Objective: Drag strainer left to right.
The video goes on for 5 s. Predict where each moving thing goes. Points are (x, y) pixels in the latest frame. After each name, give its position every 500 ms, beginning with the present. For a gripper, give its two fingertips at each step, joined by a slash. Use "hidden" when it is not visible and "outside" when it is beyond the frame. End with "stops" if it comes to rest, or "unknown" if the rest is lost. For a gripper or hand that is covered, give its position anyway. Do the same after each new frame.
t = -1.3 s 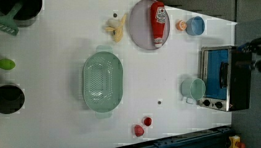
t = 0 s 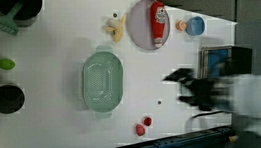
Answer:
green strainer: (102, 82) (102, 82) (102, 82) (104, 84) (106, 85) (115, 83) (134, 80) (149, 78) (160, 78) (171, 77) (174, 77)
black robot gripper: (162, 80)/(178, 99) (121, 87)/(132, 108) (104, 81)/(110, 103) (106, 80)/(109, 100) (111, 78)/(113, 97) (119, 76)/(121, 95) (134, 74)/(135, 92) (148, 73)/(149, 90) (160, 72)/(160, 88) (172, 72)/(172, 87) (188, 72)/(191, 88)

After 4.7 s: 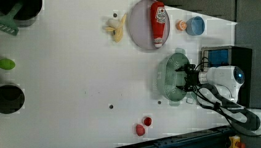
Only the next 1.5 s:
black robot gripper: (175, 71)/(176, 86) (198, 73)/(203, 90) (222, 75)/(230, 93) (239, 76)/(250, 96)

